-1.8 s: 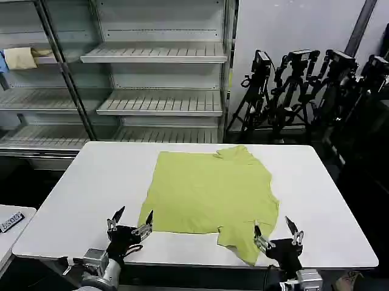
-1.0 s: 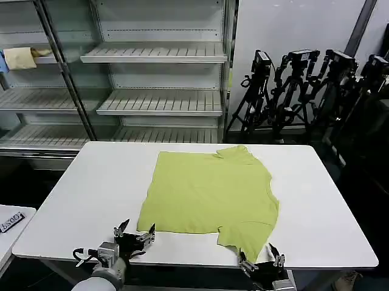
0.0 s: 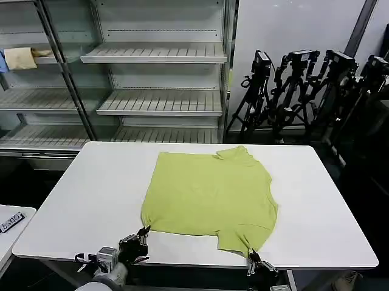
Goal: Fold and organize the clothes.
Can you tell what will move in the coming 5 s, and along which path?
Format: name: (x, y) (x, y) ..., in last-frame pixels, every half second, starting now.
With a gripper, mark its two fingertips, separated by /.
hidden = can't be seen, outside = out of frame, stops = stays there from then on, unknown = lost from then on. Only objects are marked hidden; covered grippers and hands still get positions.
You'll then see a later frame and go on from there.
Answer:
robot's left gripper: (147, 225)/(148, 225) (146, 221)/(146, 221) (144, 231)/(145, 231) (143, 221)/(144, 221) (146, 210)/(147, 211) (147, 201)/(148, 202) (144, 198)/(155, 200) (139, 199)/(160, 202) (137, 208)/(157, 211) (148, 214)/(148, 214) (147, 215)/(147, 215)
robot's right gripper: (251, 251)/(251, 251) (257, 251)/(257, 251) (268, 240)/(268, 240) (270, 219)/(270, 219) (264, 207)/(264, 207) (257, 198)/(257, 198) (253, 194)/(253, 194) (246, 197)/(266, 192) (261, 209)/(283, 206) (269, 215)/(269, 215) (266, 217)/(266, 217)

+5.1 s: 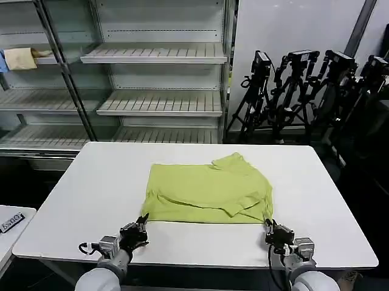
lime green T-shirt: (210, 192) (208, 199) (207, 206) (205, 214) (204, 218) stops
robot's left gripper: (146, 215)/(147, 215) (142, 219)/(143, 219) (132, 225)/(132, 226) (111, 229)/(135, 232) (107, 220)/(131, 224) (115, 203)/(137, 206) (127, 184)/(147, 186) (134, 176)/(153, 178) (147, 180)/(148, 180) (148, 183)/(148, 183) (148, 177)/(148, 177)
robot's right gripper: (266, 218)/(266, 218) (267, 225)/(267, 225) (264, 238)/(264, 238) (257, 237)/(281, 230) (265, 218)/(290, 213) (248, 193)/(270, 189) (233, 173)/(252, 170) (228, 169)/(246, 167) (236, 172)/(236, 172) (234, 175)/(234, 175) (235, 170)/(235, 170)

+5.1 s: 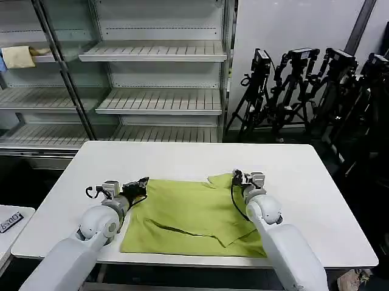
lime green T-shirt: (204, 218) (204, 220) (204, 223) (204, 230) (204, 231) (204, 231) (204, 231) (205, 231) (187, 227) (157, 220) (160, 218)
robot's left gripper: (147, 176)/(148, 176) (145, 175)/(146, 175) (143, 184)/(144, 184) (143, 201)/(143, 202) (133, 208)/(153, 213) (131, 210)/(151, 212) (146, 217)/(146, 217) (146, 219)/(146, 219) (135, 213)/(135, 213) (96, 195)/(96, 195) (114, 185)/(115, 185)
robot's right gripper: (236, 167)/(236, 167) (242, 159)/(242, 159) (256, 174)/(256, 174) (262, 199)/(262, 199) (250, 212)/(271, 210) (260, 210)/(283, 208) (263, 211)/(286, 210) (264, 210)/(288, 208) stops

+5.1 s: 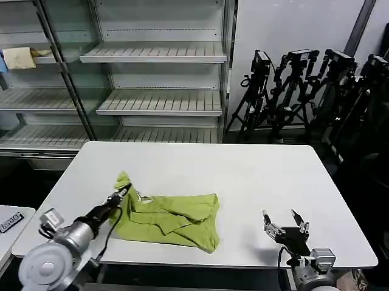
lime green T-shirt: (163, 218) (176, 218) (180, 220) (182, 221) (182, 221) (182, 221) (183, 221) (187, 221) (187, 220) (170, 216) (86, 195)
robot's left gripper: (122, 184)/(123, 184) (162, 185)/(162, 185) (185, 197)/(198, 190) (190, 200)/(205, 194) (165, 204)/(181, 199) (141, 209)/(157, 203) (148, 213)/(164, 206) (166, 211)/(167, 211) (167, 207)/(168, 207) (156, 199)/(157, 198) (80, 173)/(80, 173)
robot's right gripper: (265, 209)/(289, 208) (269, 207)/(293, 207) (270, 207)/(294, 206) (268, 207)/(292, 207) (265, 206)/(289, 206) (265, 207)/(289, 207) (269, 209)/(293, 208) (270, 210)/(294, 209) (270, 210)/(295, 209) (271, 207)/(295, 207) (262, 199)/(285, 199)

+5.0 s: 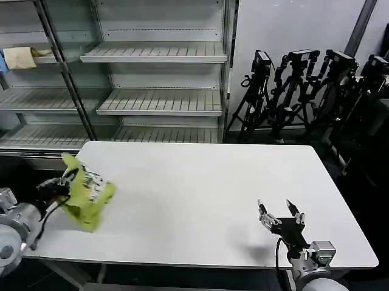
lime green T-shirt: (86, 195) (102, 203) (168, 204) (183, 206) (194, 207) (194, 207) (194, 207) (194, 207) (194, 207) stops
robot's left gripper: (80, 173)/(80, 173) (106, 190)/(107, 190) (180, 200)/(181, 200) (209, 185)/(229, 196) (186, 171)/(207, 177) (137, 190)/(160, 193) (139, 215)/(163, 223) (153, 223)/(175, 234) (147, 217)/(169, 224) (137, 214)/(159, 219) (127, 202)/(151, 207)
robot's right gripper: (262, 199)/(285, 199) (264, 200)/(287, 200) (267, 206)/(291, 206) (271, 205)/(296, 205) (271, 200)/(296, 199) (265, 197)/(291, 195) (264, 198)/(289, 196) (266, 199)/(292, 197) (269, 201)/(295, 199) stops

